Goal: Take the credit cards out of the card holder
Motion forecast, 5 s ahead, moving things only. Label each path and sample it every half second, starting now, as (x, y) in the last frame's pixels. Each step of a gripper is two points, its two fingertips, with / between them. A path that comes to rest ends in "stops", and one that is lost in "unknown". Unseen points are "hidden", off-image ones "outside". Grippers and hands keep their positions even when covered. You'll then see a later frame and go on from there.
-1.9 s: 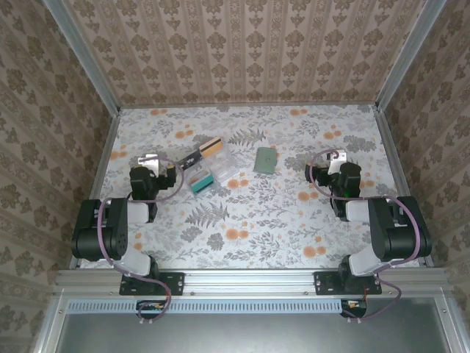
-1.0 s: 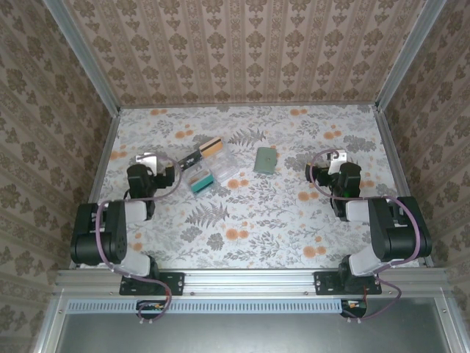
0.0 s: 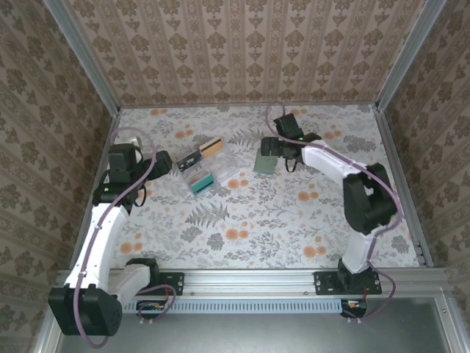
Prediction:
green card holder: (266, 160) (265, 160) (263, 175) (261, 191) (260, 200) (259, 200) (258, 201) (253, 203) stops
robot's left gripper: (138, 167)/(164, 157) (143, 173)/(169, 164) (143, 173)/(169, 164) (150, 175)/(176, 168) (151, 175)/(177, 168) (150, 175)/(176, 169) (171, 177)/(190, 171) (228, 190)/(228, 190) (242, 197)/(242, 196) (243, 203)/(243, 203) (243, 203)/(243, 203)
robot's right gripper: (268, 147)/(291, 149) (262, 157)/(275, 158) (262, 179)/(272, 178) (259, 195)/(269, 192) (257, 198)/(266, 195) (260, 198)/(266, 196) (264, 197)/(265, 197) (256, 198)/(256, 198) (253, 201)/(253, 201) (254, 199)/(254, 199) (258, 197)/(264, 197)

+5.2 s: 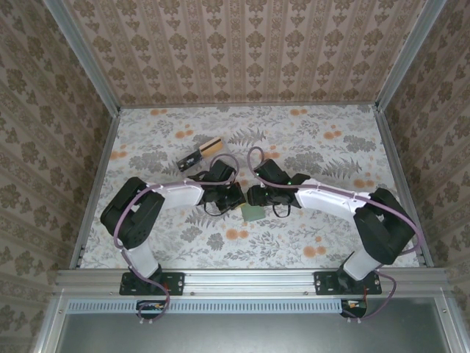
robot's left gripper: (243, 203)/(243, 203) (240, 201)/(240, 201) (240, 201)/(240, 201) (246, 203)/(246, 203) (247, 204)/(247, 204) (229, 196)/(246, 189) (198, 180)/(221, 171) (201, 187)/(223, 179) (213, 191)/(234, 186) (228, 197)/(240, 193) (230, 204)/(241, 201)
robot's right gripper: (251, 198)/(262, 197) (249, 207)/(259, 204) (256, 203)/(256, 203) (255, 204)/(255, 204) (263, 200)/(264, 200) (262, 195)/(262, 195) (244, 185)/(244, 185) (272, 188)/(272, 188) (275, 201)/(280, 201) (273, 203)/(275, 203) (272, 204)/(274, 204)

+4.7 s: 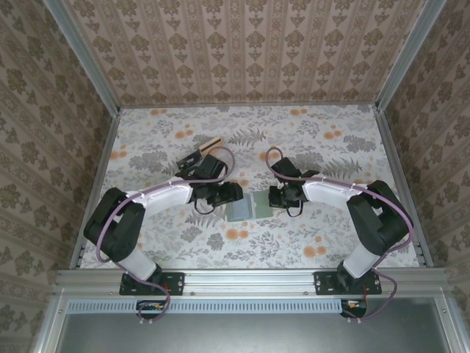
orange credit card: hidden hidden hidden hidden hidden hidden hidden (236, 209) (244, 207) (248, 206) (248, 205)
robot's left gripper: (229, 201)/(240, 197) (232, 204)/(242, 201) (240, 204)/(249, 201) (243, 201)/(254, 198) (230, 201)/(242, 198) (230, 205)/(241, 203) (231, 206)/(242, 204) (237, 205)/(252, 202) (253, 197)/(266, 194) (250, 196)/(263, 193) (235, 200)/(237, 199)
robot's right gripper: (273, 203)/(274, 204) (272, 204)/(274, 204) (272, 204)/(274, 205) (271, 205)/(274, 205) (272, 205)/(273, 205) (271, 205)/(272, 206) (271, 205)/(272, 206) (271, 206)/(272, 206) (275, 204)/(277, 205) (276, 195)/(282, 197) (261, 187)/(265, 188)

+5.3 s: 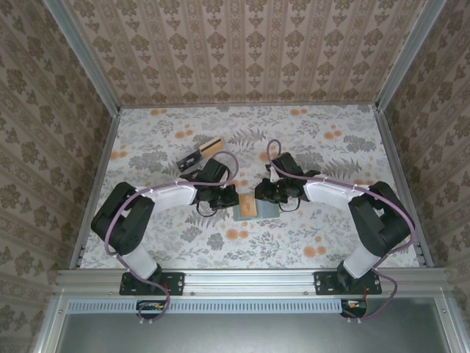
orange credit card: (248, 205) (250, 205) (251, 205) (251, 205) (252, 205) (255, 205) (262, 203) (267, 199) (265, 182) (254, 165) (250, 164)
robot's left gripper: (236, 203)/(237, 203) (238, 205)/(238, 205) (238, 205)/(238, 205) (238, 202)/(239, 202) (243, 206)/(243, 206) (243, 206)/(243, 206) (242, 206)/(242, 206) (238, 205)/(245, 203) (228, 178)/(241, 172) (235, 163)/(239, 159) (239, 162)/(241, 159)
robot's right gripper: (255, 196)/(259, 197) (254, 201)/(257, 202) (255, 202)/(259, 204) (256, 201)/(260, 202) (257, 204)/(261, 205) (258, 204)/(259, 204) (266, 205)/(266, 205) (274, 200)/(274, 200) (273, 182)/(273, 182) (260, 162)/(260, 163) (255, 160)/(255, 160)

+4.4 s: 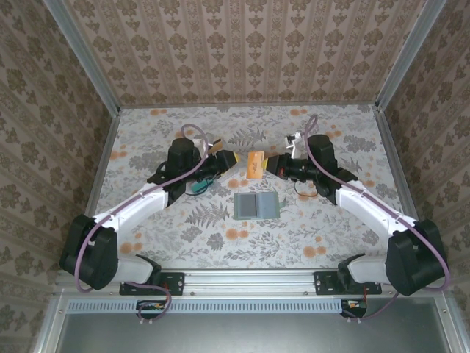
orange credit card: (255, 165) (251, 164) (247, 164) (242, 161) (218, 150) (215, 143) hidden hidden hidden hidden (211, 146)
robot's left gripper: (233, 164)/(239, 159) (238, 162)/(241, 159) (241, 160)/(241, 160) (235, 159)/(235, 159) (214, 149)/(214, 149) (211, 145)/(211, 145) (212, 143)/(212, 143) (211, 146)/(213, 149) (206, 139)/(211, 145) (204, 139)/(210, 146) (204, 134)/(215, 140)
robot's right gripper: (263, 165)/(263, 165) (256, 160)/(256, 160) (255, 161)/(255, 161) (253, 160)/(262, 167) (265, 160)/(279, 165) (279, 163)/(297, 163) (281, 165)/(300, 166) (279, 165)/(298, 167) (278, 166)/(296, 168) (276, 167)/(295, 168) (267, 175)/(283, 177)

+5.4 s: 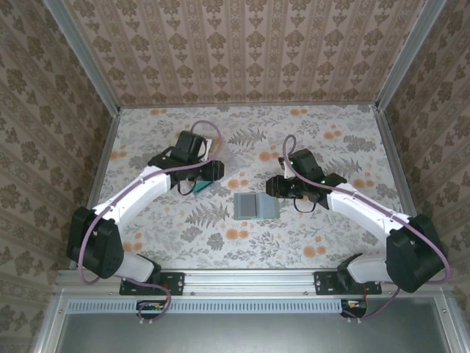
robot's left gripper: (210, 170)/(221, 171) (225, 189)/(234, 187) (236, 196)/(244, 193) (239, 202)/(245, 199) (243, 203)/(252, 199) (249, 201)/(260, 197) (249, 200)/(260, 197) (241, 196)/(248, 194) (243, 203)/(243, 203) stops
robot's right gripper: (266, 188)/(272, 189) (269, 200)/(273, 200) (272, 208)/(276, 208) (272, 208)/(276, 208) (272, 208)/(276, 208) (272, 209)/(276, 209) (273, 209)/(279, 209) (271, 198)/(278, 199) (258, 202)/(262, 203) stops

